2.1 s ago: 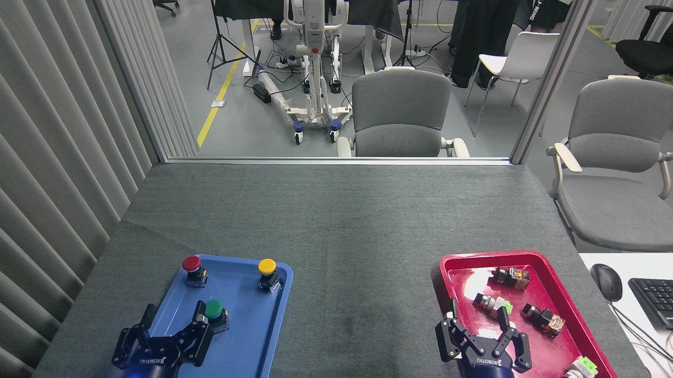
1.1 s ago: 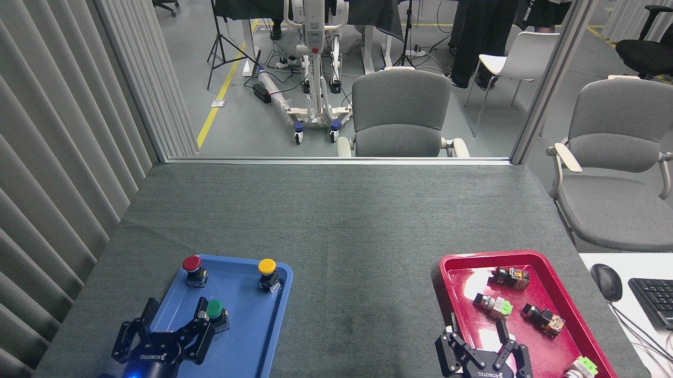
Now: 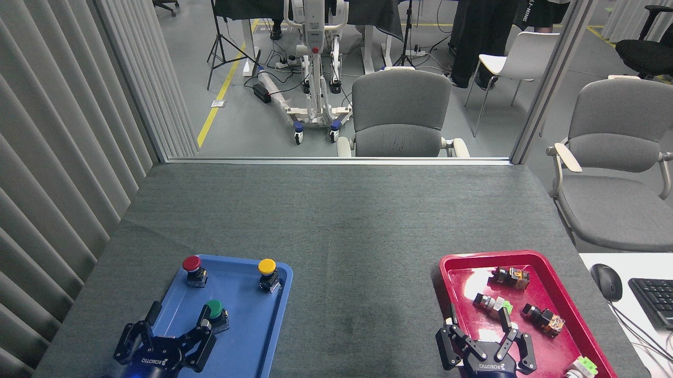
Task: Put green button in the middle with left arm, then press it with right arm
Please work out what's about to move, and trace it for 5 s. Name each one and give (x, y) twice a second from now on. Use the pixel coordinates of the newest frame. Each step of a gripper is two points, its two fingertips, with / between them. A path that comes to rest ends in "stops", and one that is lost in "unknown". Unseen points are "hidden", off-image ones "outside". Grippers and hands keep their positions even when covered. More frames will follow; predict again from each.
green push button: (216, 316) (216, 316) (216, 316) (216, 317) (248, 311) (315, 308) (347, 322) (354, 327) stops
robot's left gripper: (159, 299)/(204, 302) (184, 310)/(226, 316) (199, 316)/(239, 319) (218, 307)/(232, 307) (235, 304)/(235, 304) (346, 299)/(346, 299) (333, 309)/(370, 326) (305, 303)/(346, 319) (202, 315)/(248, 321) (192, 316)/(240, 320) (189, 325)/(236, 329)
robot's right gripper: (499, 307)/(452, 305) (499, 302)/(451, 300) (497, 304)/(449, 304) (490, 311)/(442, 313) (479, 310)/(432, 313) (479, 312)/(432, 316) (487, 327)/(439, 331) (481, 330)/(434, 334) (429, 317)/(386, 325) (383, 320)/(344, 334) (368, 313)/(333, 327)

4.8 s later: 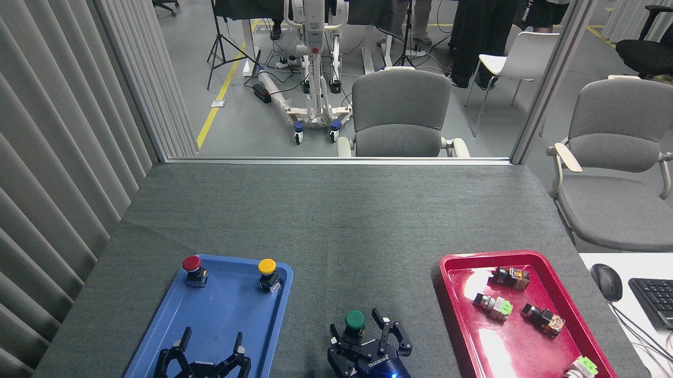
robot's left gripper: (189, 324)/(237, 328) (186, 325)/(233, 329) (185, 325)/(232, 329) (182, 326)/(230, 329) (182, 326)/(229, 328) (180, 327)/(227, 330) (180, 327)/(227, 330) (177, 326)/(225, 328) (178, 322)/(226, 325) (174, 320)/(223, 322) (167, 322)/(215, 320)
robot's right gripper: (371, 310)/(333, 325) (367, 317)/(333, 330) (374, 316)/(336, 331) (391, 301)/(363, 309) (355, 309)/(355, 309) (351, 314)/(351, 314) (357, 318)/(348, 322) (393, 295)/(351, 306) (465, 307)/(420, 308) (516, 327)/(468, 324) (506, 328)/(460, 329)

